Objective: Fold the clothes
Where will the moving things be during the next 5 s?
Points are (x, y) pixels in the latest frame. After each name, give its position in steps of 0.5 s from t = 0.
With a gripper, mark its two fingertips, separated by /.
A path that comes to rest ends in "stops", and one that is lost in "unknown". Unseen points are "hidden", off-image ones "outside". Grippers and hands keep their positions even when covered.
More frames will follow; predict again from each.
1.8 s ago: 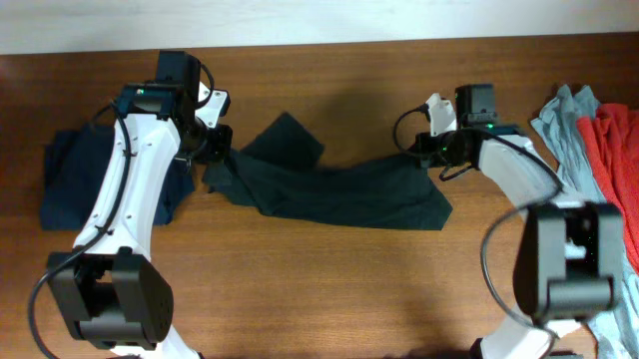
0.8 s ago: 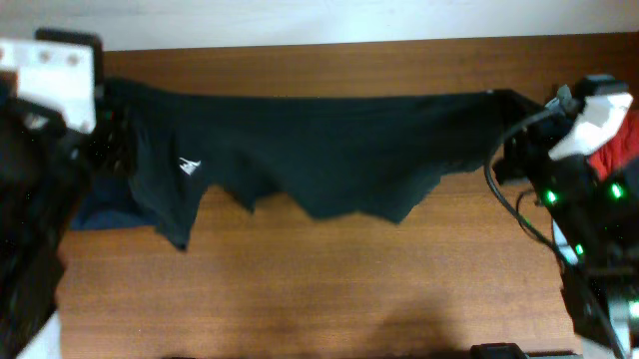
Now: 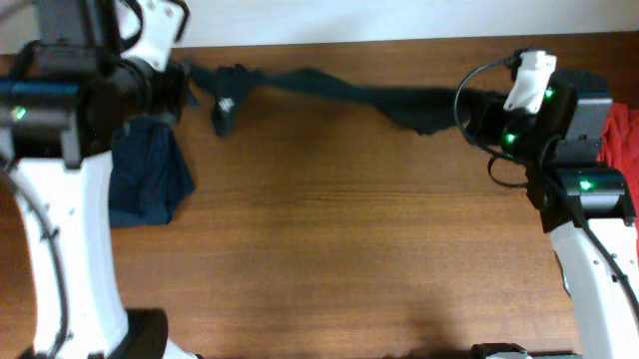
dark green T-shirt: (339, 98) (316, 163) (316, 163) (316, 163) (316, 163) (316, 163) (316, 163) (313, 165) (309, 169) (309, 173) (313, 187)
robot's left gripper: (179, 65)/(179, 65) (192, 124)/(202, 128) (174, 127)/(205, 133) (176, 175)/(203, 173) (217, 229)/(236, 223) (215, 239)/(235, 231) (219, 223)/(221, 222) (217, 259)/(217, 259) (217, 261)/(217, 261) (217, 261)/(217, 261) (217, 269)/(217, 269)
robot's right gripper: (472, 90)/(473, 90) (438, 167)/(448, 167) (423, 170)/(452, 172) (412, 175)/(440, 179) (399, 181)/(428, 183) (400, 181)/(429, 183) (402, 181)/(431, 183) (402, 184)/(431, 186) (378, 205)/(400, 203) (411, 226)/(411, 226) (422, 271)/(422, 271)

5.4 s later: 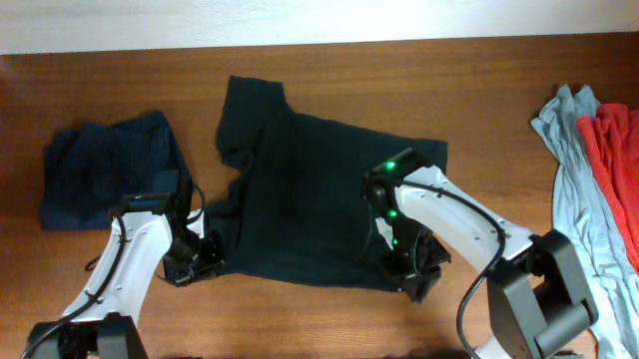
dark green T-shirt: (313, 196) (316, 201) (318, 203) (334, 201) (355, 198) (348, 197) (348, 197) (348, 197) (326, 186) stops
robot's left gripper: (214, 274)/(214, 274) (200, 269)/(219, 262) (201, 203)/(221, 201) (206, 182)/(232, 182) (242, 203)/(242, 203) (191, 227)/(208, 222) (198, 128)/(215, 126) (249, 135)/(249, 135) (186, 119)/(226, 117) (178, 158)/(216, 152) (190, 244)/(226, 233)
robot's right gripper: (412, 300)/(421, 297) (386, 237)/(403, 237) (415, 197)/(416, 197) (470, 181)/(470, 181) (471, 180)/(471, 180) (465, 177)/(472, 181) (443, 155)/(457, 162) (421, 157)/(436, 163) (419, 167)/(440, 175) (434, 213)/(437, 214) (423, 203)/(435, 208)

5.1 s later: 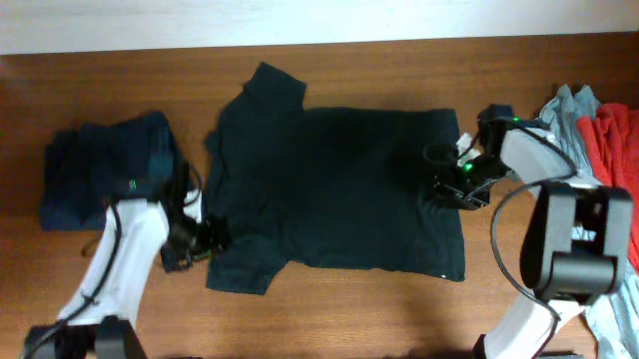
robot's left gripper: (192, 260)/(230, 247) (215, 278)/(228, 270) (237, 312)/(237, 312) (188, 284)/(231, 258) (208, 297)/(248, 274) (231, 311)/(250, 298) (248, 275)/(248, 275) (244, 263)/(244, 263) stops
robot's right gripper: (426, 197)/(443, 205) (428, 189)/(447, 198) (427, 190)/(448, 200) (435, 203)/(460, 217) (435, 215)/(461, 229) (435, 214)/(461, 228) (435, 219)/(462, 234) (430, 250)/(454, 264) (442, 264)/(474, 284) (439, 272)/(459, 289) (457, 277)/(457, 277)

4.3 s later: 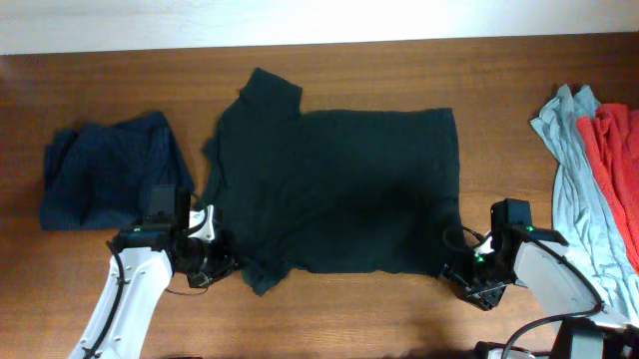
dark green T-shirt: (329, 186) (329, 186) (329, 185) (331, 175) (330, 165) stops
robot's left gripper: (243, 262)/(243, 262) (243, 262)/(243, 262) (240, 248)/(240, 248) (227, 218)/(227, 218) (229, 196)/(229, 196) (216, 193)/(216, 193) (214, 185)/(215, 184) (183, 211)/(225, 194) (192, 223)/(212, 217) (199, 222)/(207, 220) (198, 223)/(203, 222)
robot's right gripper: (438, 277)/(461, 296) (447, 270)/(459, 281) (465, 276)/(465, 276) (467, 228)/(467, 228) (456, 196)/(456, 196) (455, 190)/(455, 190) (456, 181)/(457, 182) (440, 184)/(467, 209) (439, 208)/(469, 235) (456, 209)/(474, 224) (475, 225)/(475, 225)

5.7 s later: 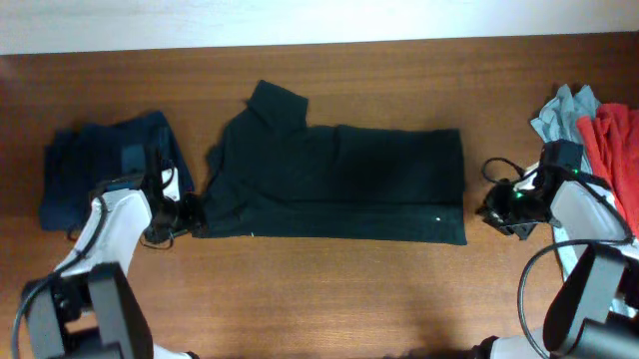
robot's left gripper: (174, 232)/(202, 221) (212, 216)/(227, 214) (223, 206)/(238, 207) (218, 213)/(223, 213) (199, 222)/(204, 220) (199, 219)/(204, 216) (199, 218)/(204, 216) (197, 218)/(202, 216) (214, 223)/(231, 217) (223, 234)/(223, 234) (202, 233)/(202, 233)
robot's right gripper: (478, 212)/(484, 218) (432, 212)/(433, 212) (426, 222)/(426, 222) (412, 191)/(419, 193) (287, 193)/(287, 193) (279, 218)/(280, 218) (275, 208)/(275, 208) (331, 207)/(332, 207) (413, 218)/(418, 220) (422, 225)/(427, 227) (448, 240)/(453, 243)

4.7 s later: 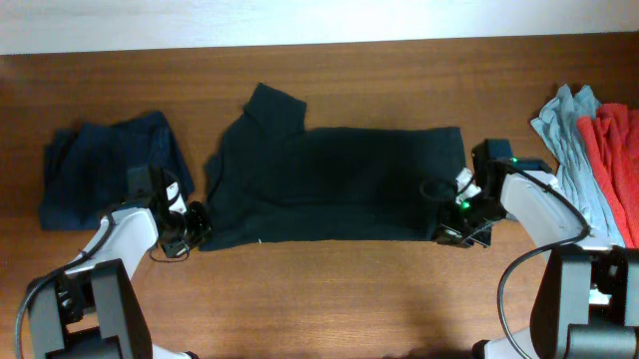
dark green T-shirt: (326, 177) (324, 181) (322, 187) (318, 190) stops
robot's left gripper: (205, 234)/(205, 234) (201, 232)/(201, 232) (188, 239)/(207, 226) (180, 240)/(207, 224) (179, 235)/(211, 216) (179, 233)/(212, 213) (194, 202)/(208, 197) (241, 225)/(250, 225) (225, 229)/(244, 232) (233, 209)/(233, 209) (221, 182)/(246, 188)
robot's right gripper: (433, 238)/(438, 241) (451, 239)/(455, 242) (446, 234)/(462, 245) (425, 225)/(426, 225) (410, 225)/(410, 225) (413, 189)/(414, 190) (402, 216)/(403, 217) (399, 195)/(400, 196) stops

